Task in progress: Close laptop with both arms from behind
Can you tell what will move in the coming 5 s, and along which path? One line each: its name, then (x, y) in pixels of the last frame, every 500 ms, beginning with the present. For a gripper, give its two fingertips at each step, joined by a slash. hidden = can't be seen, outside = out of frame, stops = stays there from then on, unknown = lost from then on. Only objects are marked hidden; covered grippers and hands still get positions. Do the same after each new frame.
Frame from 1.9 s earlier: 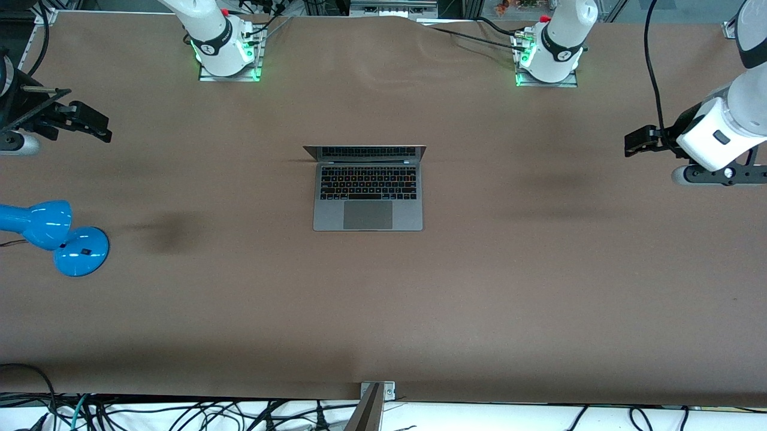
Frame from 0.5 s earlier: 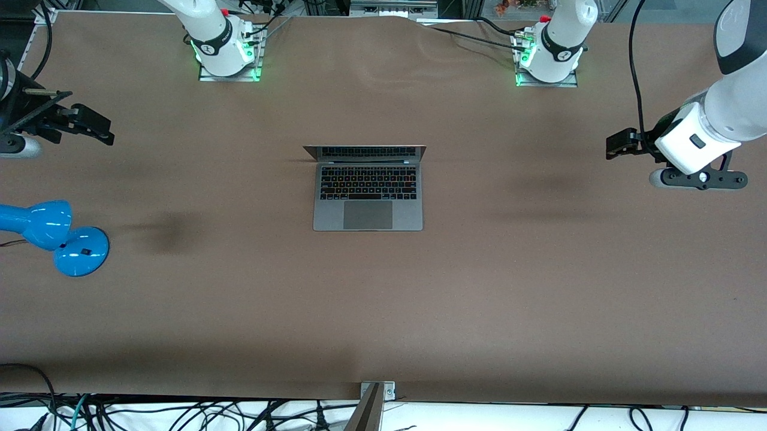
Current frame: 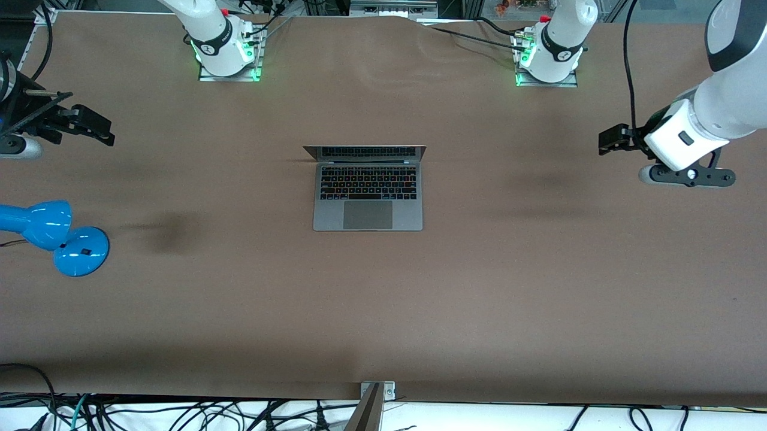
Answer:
robot's left gripper: (601, 150)/(646, 153) (553, 153)/(595, 157) (499, 139)/(540, 141) (457, 119)/(497, 120) (421, 113)/(449, 110) (409, 119)/(409, 119) (407, 126)/(407, 126) (405, 134)/(405, 134) (407, 151)/(408, 151) (410, 170)/(411, 170) (414, 194)/(414, 194)
robot's right gripper: (62, 140)/(110, 142) (62, 140)/(110, 142) (65, 141)/(113, 142) (123, 135)/(167, 131) (222, 123)/(259, 113) (278, 114)/(299, 111) (307, 123)/(307, 123) (317, 137)/(317, 137) (322, 156)/(322, 156) (321, 179)/(322, 179) (320, 196)/(320, 196)

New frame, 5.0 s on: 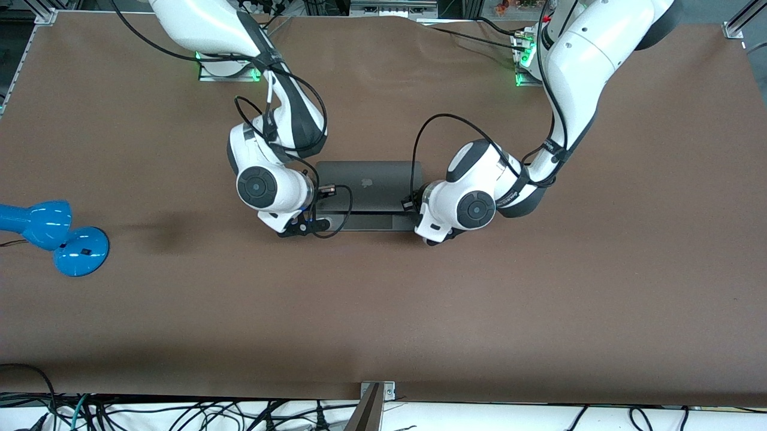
robot's left gripper: (414, 194)/(414, 194) (416, 209)/(416, 209) (416, 215)/(416, 215) (415, 219)/(417, 218) (432, 219)/(457, 210) (473, 192)/(512, 183) (569, 153)/(615, 151) (652, 133)/(700, 131) (652, 135)/(701, 134) (629, 128)/(679, 129) (636, 126)/(686, 127)
robot's right gripper: (320, 196)/(320, 196) (323, 207)/(324, 207) (324, 217)/(324, 217) (320, 225)/(330, 223) (255, 225)/(289, 223) (156, 214)/(194, 216) (74, 198)/(120, 199) (36, 155)/(85, 155) (43, 134)/(91, 136) (48, 138)/(95, 140) (50, 138)/(97, 140)

